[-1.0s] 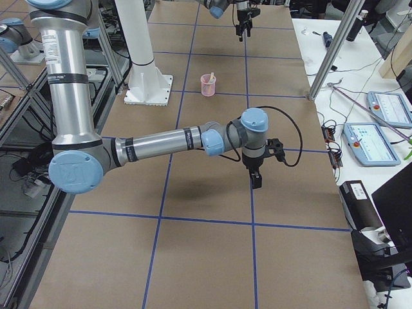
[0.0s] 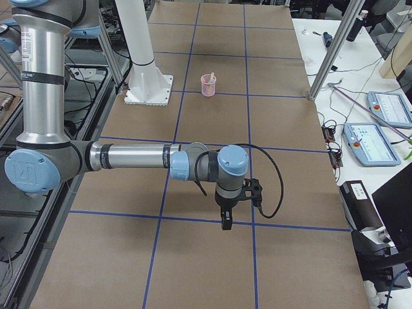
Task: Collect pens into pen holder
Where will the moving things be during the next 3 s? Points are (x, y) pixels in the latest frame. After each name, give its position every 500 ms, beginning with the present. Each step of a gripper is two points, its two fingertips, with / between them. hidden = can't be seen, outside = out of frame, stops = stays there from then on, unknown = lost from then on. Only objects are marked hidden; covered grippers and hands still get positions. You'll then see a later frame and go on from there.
robot's left gripper: (244, 0)/(238, 5) outside/(230, 3) outside outside stops

